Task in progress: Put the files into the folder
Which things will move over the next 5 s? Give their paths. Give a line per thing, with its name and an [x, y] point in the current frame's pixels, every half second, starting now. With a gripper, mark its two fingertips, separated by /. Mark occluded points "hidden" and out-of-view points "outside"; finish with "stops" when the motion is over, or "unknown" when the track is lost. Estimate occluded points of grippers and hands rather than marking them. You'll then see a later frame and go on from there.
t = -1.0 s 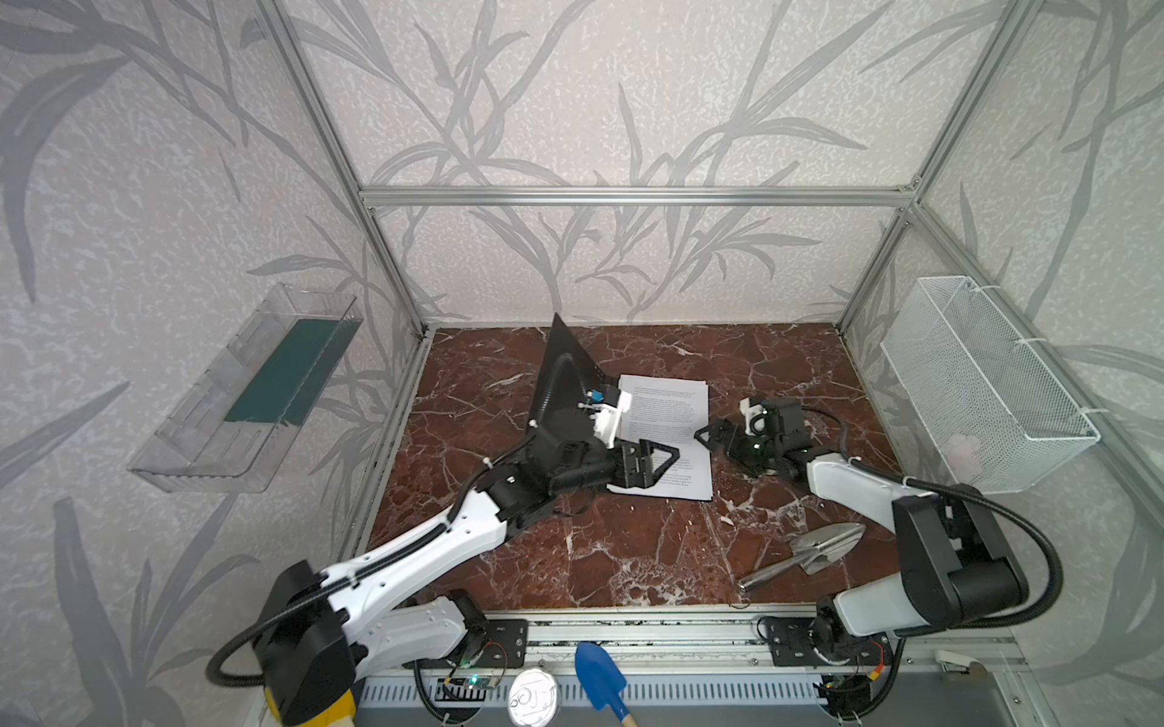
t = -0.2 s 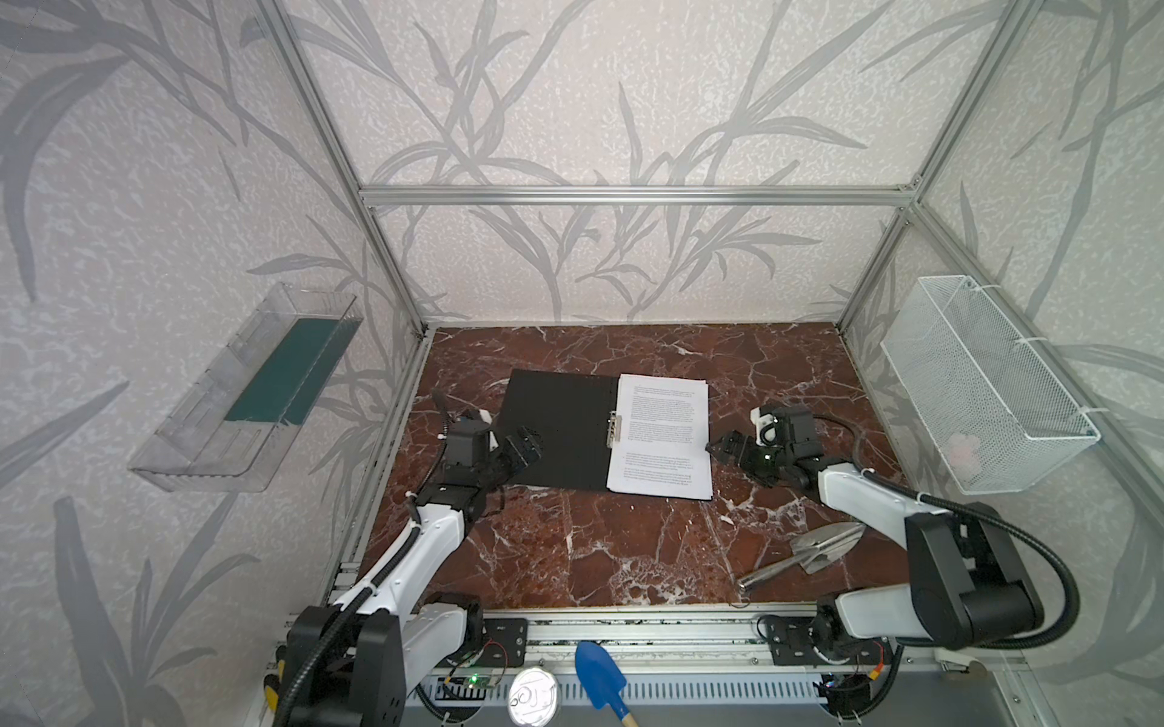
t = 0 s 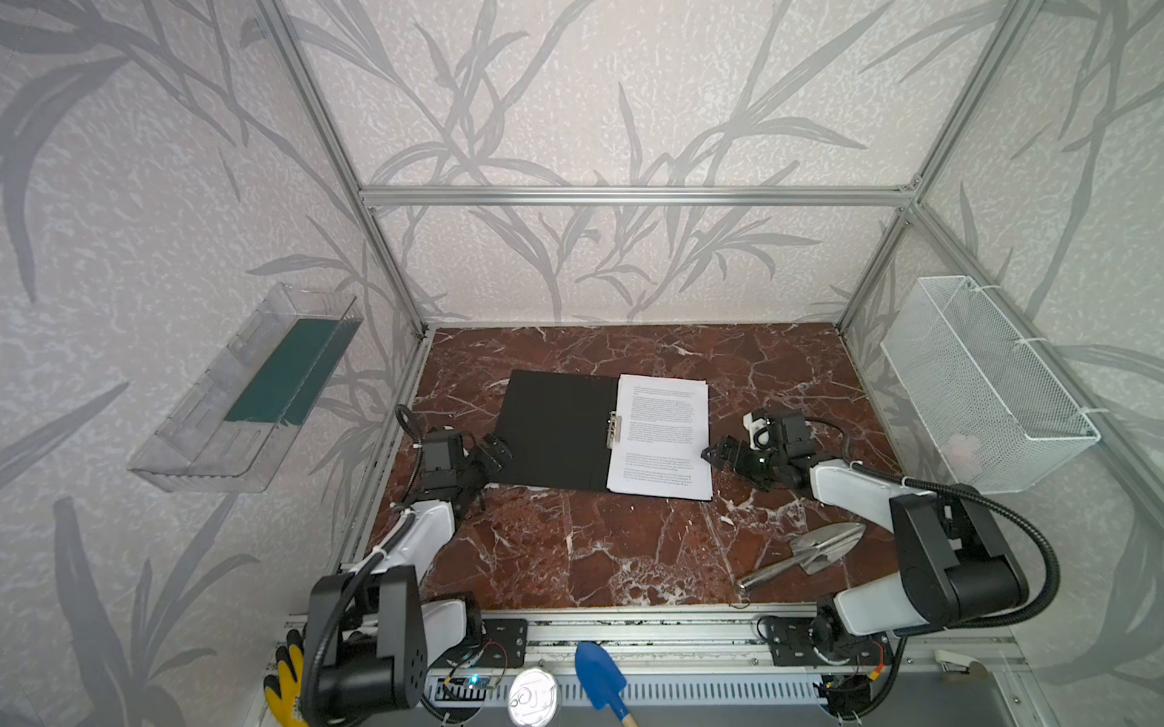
blue folder with black interior: [606, 433] [606, 433] [619, 429] [637, 425] [651, 420] [664, 414] [674, 416] [675, 425] stops
white printed paper sheets: [660, 436] [660, 436] [677, 429] [696, 424] [689, 425] hidden hidden hidden hidden hidden hidden
robot's left gripper: [481, 473]/[509, 443] [478, 464]/[497, 434] [502, 462]/[518, 435] [525, 462]/[540, 437] [579, 424]/[599, 414] [666, 449]/[698, 453] [731, 484]/[767, 504] [649, 445]/[682, 454] [443, 458]/[487, 432] [419, 470]/[463, 447] [444, 436]/[488, 424]
robot's right gripper: [702, 455]/[734, 472] [697, 450]/[727, 465] [694, 446]/[724, 460] [709, 438]/[743, 453] [705, 443]/[739, 456] [706, 441]/[736, 457] [751, 428]/[784, 449] [748, 429]/[778, 448] [772, 423]/[815, 440] [766, 429]/[812, 433] [746, 423]/[788, 417]

